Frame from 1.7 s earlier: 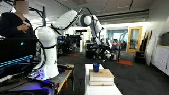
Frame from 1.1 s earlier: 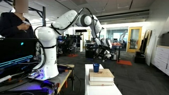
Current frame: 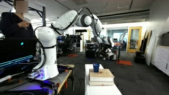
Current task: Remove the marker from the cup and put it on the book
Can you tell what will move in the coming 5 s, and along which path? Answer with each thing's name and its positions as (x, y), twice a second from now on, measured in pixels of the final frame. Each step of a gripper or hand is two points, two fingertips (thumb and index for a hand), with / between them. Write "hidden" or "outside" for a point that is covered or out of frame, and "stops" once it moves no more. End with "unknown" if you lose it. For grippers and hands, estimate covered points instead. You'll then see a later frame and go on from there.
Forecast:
operator's hand: (27, 22)/(30, 23) (26, 22)/(30, 24) (26, 23)/(29, 25) (25, 24)/(28, 25) (23, 24)/(27, 26) (22, 24)/(25, 26) (21, 24)/(24, 26) (21, 24)/(24, 26) (21, 24)/(25, 25) (22, 23)/(25, 25) (23, 23)/(26, 24)
gripper: (102, 61)/(95, 58) (100, 60)/(93, 57) (99, 60)/(93, 57) (98, 61)/(92, 58) (97, 62)/(91, 59) (96, 63)/(90, 60) (95, 65)/(89, 61) (93, 65)/(90, 63) (92, 64)/(91, 64) (92, 65)/(91, 64) (93, 65)/(90, 63)

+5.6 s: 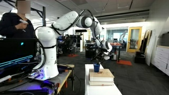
purple and white marker: (96, 67) (96, 67) (96, 67) (96, 67) (96, 66) (96, 65) (97, 65) (97, 64) (98, 63) (100, 62) (101, 61)
operator's hand: (24, 22)/(28, 24) (24, 22)/(27, 24) (24, 22)/(27, 24) (24, 22)/(27, 24) (24, 21)/(27, 23) (23, 20)/(26, 22) (23, 19)/(26, 20) (23, 17)/(26, 19) (22, 16)/(25, 17) (20, 14)/(24, 16) (18, 14)/(21, 15)
gripper: (97, 65)/(91, 62) (97, 65)/(91, 62) (95, 66)/(91, 64) (94, 65)/(92, 64) (94, 65)/(93, 64) (94, 65)/(93, 64) (95, 63)/(94, 63) (96, 62)/(94, 61) (96, 60)/(95, 60) (98, 60)/(96, 59) (99, 58)/(97, 58)

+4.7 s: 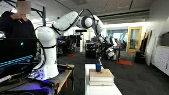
purple and white marker: (100, 62) (102, 61) (103, 60) (103, 62) (103, 65) (103, 67) (102, 69) (101, 70) (100, 71) (99, 72) (97, 73)
operator's hand: (20, 14)/(23, 16) (17, 13)/(20, 15) (15, 13)/(18, 14) (14, 14)/(17, 15) (13, 14)/(15, 16) (11, 15)/(14, 17) (10, 16)/(12, 18) (9, 17)/(12, 19) stops
gripper: (98, 59)/(97, 59) (99, 58)/(98, 57) (100, 57)/(99, 57) (101, 60)/(100, 60) (101, 64)/(100, 64) (100, 67)/(99, 66) (99, 70)/(97, 70) (98, 71)/(96, 71) (97, 72)/(95, 72) (96, 74)/(94, 73) (96, 74)/(92, 72)

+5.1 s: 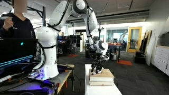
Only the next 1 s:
operator's hand: (9, 18)/(12, 19) (9, 15)/(12, 16) (12, 15)/(15, 16)
gripper: (96, 74)/(92, 72) (99, 72)/(93, 70) (99, 70)/(94, 69)

